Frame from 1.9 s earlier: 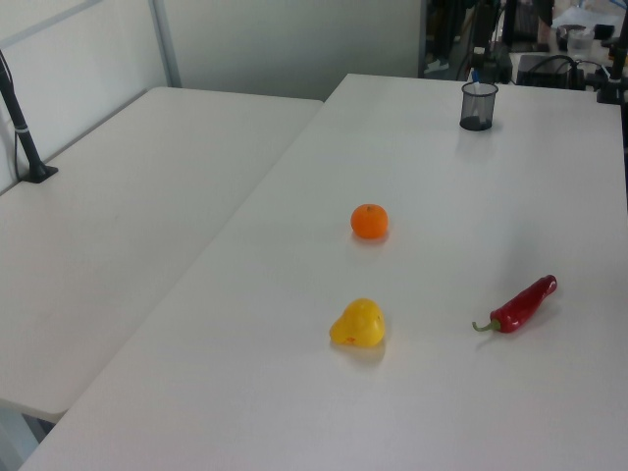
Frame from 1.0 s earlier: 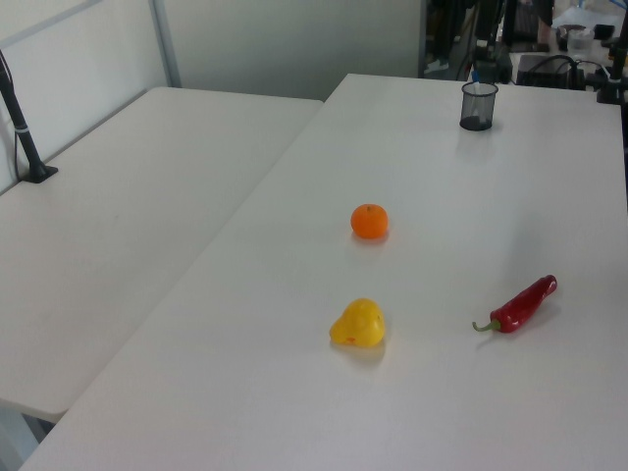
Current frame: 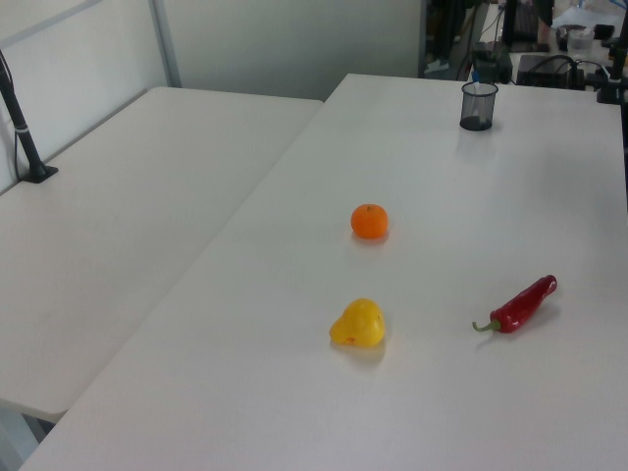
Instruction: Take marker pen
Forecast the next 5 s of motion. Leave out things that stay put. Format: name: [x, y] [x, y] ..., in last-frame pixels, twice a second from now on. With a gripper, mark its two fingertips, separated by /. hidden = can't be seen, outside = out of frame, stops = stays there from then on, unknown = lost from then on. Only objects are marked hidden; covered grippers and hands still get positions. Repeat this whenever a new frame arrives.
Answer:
blue and white marker pen: [477, 98] [477, 98] [477, 98] [477, 98] [477, 98] [477, 98] [479, 97] [479, 78] [478, 37] [470, 16] [453, 42]
gripper: outside/[476, 4] [500, 19]/[467, 26] [494, 42]/[465, 50] [489, 65]/[463, 72] [483, 70]/[460, 77] [483, 76]/[465, 81] [475, 78]/[469, 80] [473, 62]/[467, 63] [475, 6]/[470, 7] outside [447, 15]/[441, 15]

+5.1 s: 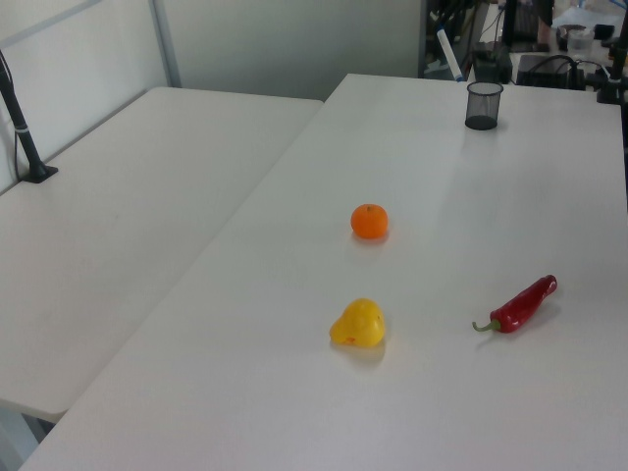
blue and white marker pen: [448, 50] [446, 100] [456, 152] [450, 195] [433, 230] [444, 254] [452, 266] [448, 278] stops
gripper: [437, 28]/[432, 29] [422, 86]/[418, 88] [424, 143]/[422, 145] [417, 195]/[415, 199] [400, 223]/[399, 226] [410, 245]/[408, 249] [420, 260]/[419, 264] [421, 247]/[415, 264] [415, 221]/[407, 240] [443, 159]/[435, 176] [497, 82]/[484, 97]

